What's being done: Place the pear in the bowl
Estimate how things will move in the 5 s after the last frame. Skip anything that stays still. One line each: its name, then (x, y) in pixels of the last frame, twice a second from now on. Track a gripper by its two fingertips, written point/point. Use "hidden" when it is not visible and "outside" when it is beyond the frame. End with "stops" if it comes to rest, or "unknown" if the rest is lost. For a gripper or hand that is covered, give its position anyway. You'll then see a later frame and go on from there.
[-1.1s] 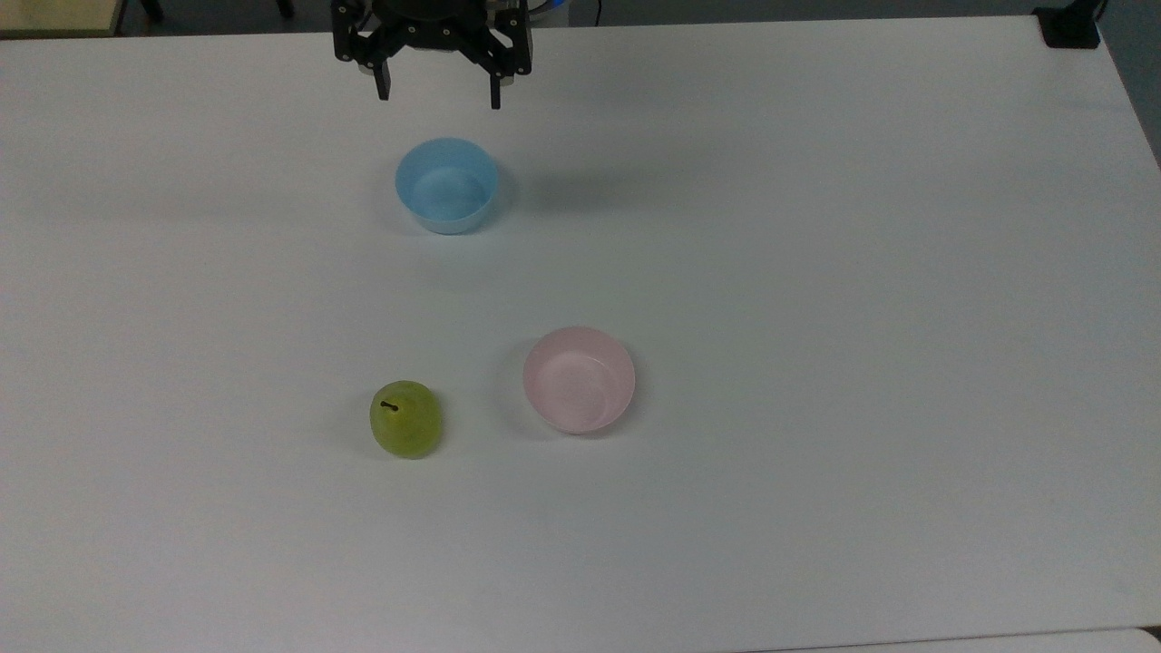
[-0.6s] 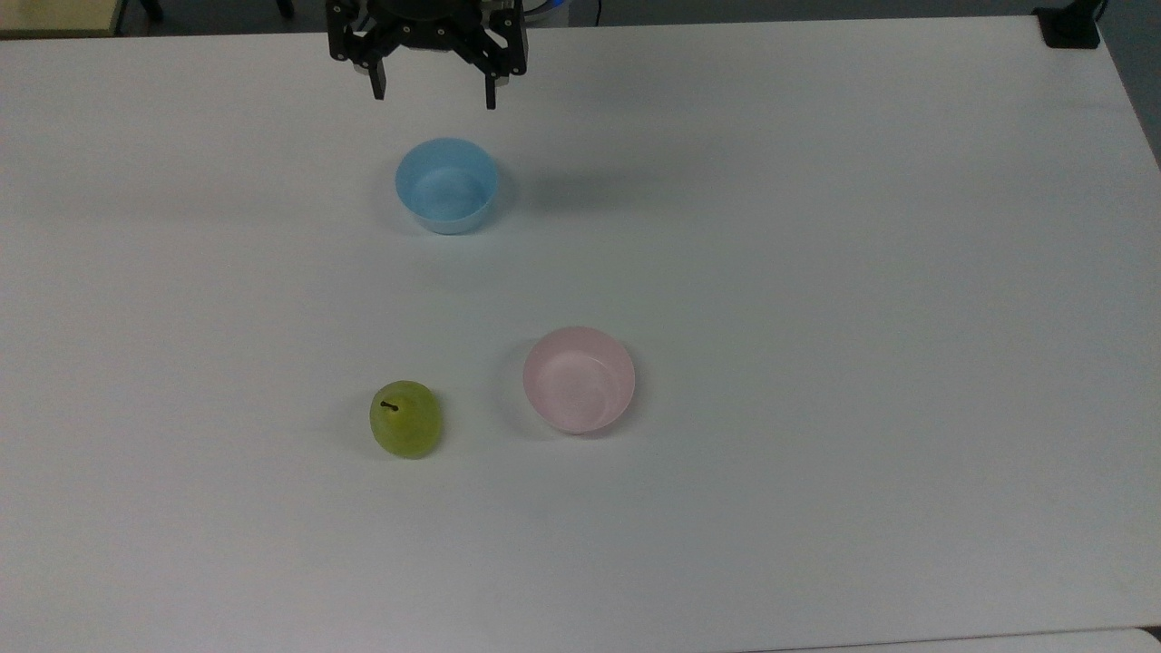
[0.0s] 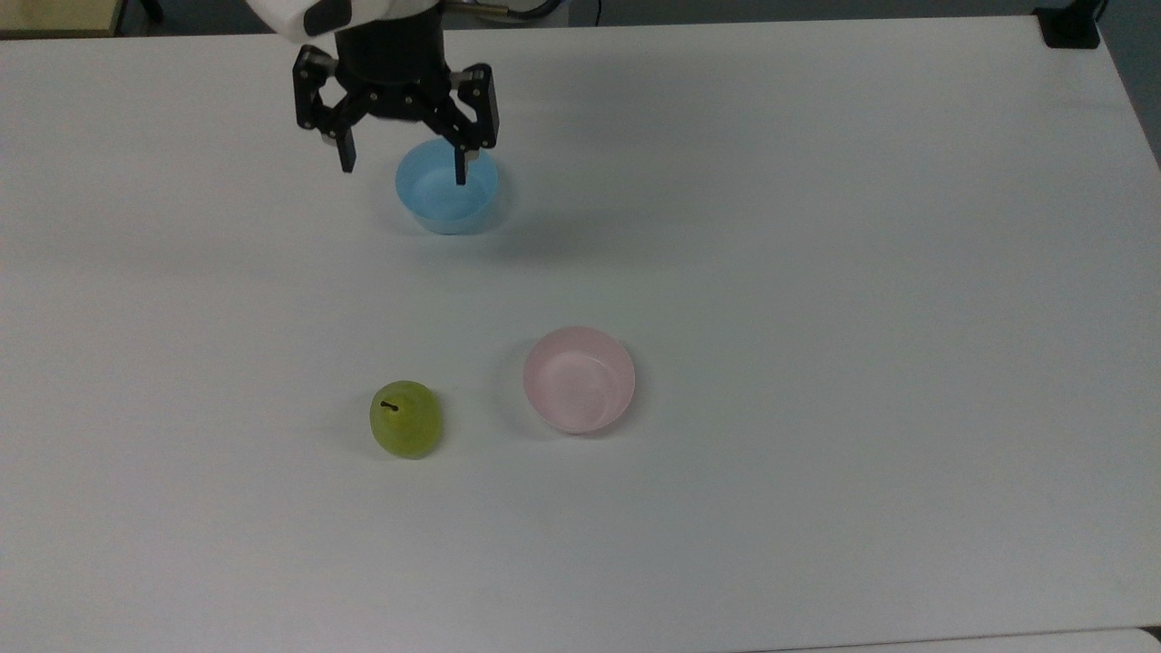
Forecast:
green pear: (406, 419) (406, 419) (406, 419) (406, 419) (400, 424) (389, 356) (538, 310) (595, 334) (586, 368) (571, 381) (575, 377)
gripper: (354, 166)/(457, 177) (334, 307)/(428, 319) (356, 385)/(440, 396) (370, 419)/(443, 427) (367, 426)/(435, 434) (345, 362)/(422, 372) (524, 295)/(603, 305) (559, 343)/(629, 354) (552, 369)/(618, 379) (539, 381)/(604, 392) (531, 371)/(616, 385)

